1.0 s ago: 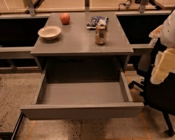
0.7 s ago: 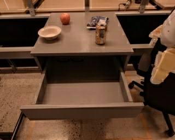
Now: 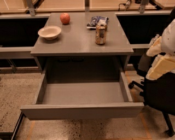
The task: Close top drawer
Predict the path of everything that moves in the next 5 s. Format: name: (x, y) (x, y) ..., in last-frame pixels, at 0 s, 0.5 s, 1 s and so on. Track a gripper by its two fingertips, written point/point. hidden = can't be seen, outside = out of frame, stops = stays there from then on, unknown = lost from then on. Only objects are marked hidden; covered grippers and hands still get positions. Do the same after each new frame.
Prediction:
gray drawer: (83, 89) (83, 89) (83, 89) (83, 89) (83, 87) (83, 85) (83, 83) (83, 79) (83, 75) stops
white robot gripper with yellow fingers: (148, 54)/(148, 78) (146, 73)/(147, 81) (146, 82)/(147, 86) (140, 87)/(141, 91) (134, 95)/(135, 99) (128, 104)/(130, 107) (122, 113)/(124, 116) (119, 108)/(121, 111) (116, 103)/(118, 106) (116, 102)/(118, 104) (117, 98)/(118, 100)

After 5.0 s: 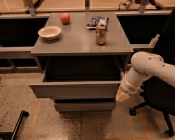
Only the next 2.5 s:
gray drawer: (83, 74) (83, 72) (83, 69) (83, 67) stops
white robot gripper with yellow fingers: (117, 98)/(118, 100) (113, 89)/(114, 92) (109, 80)/(110, 83) (107, 74)/(108, 76) (106, 72)/(107, 74) (106, 71)/(107, 78)

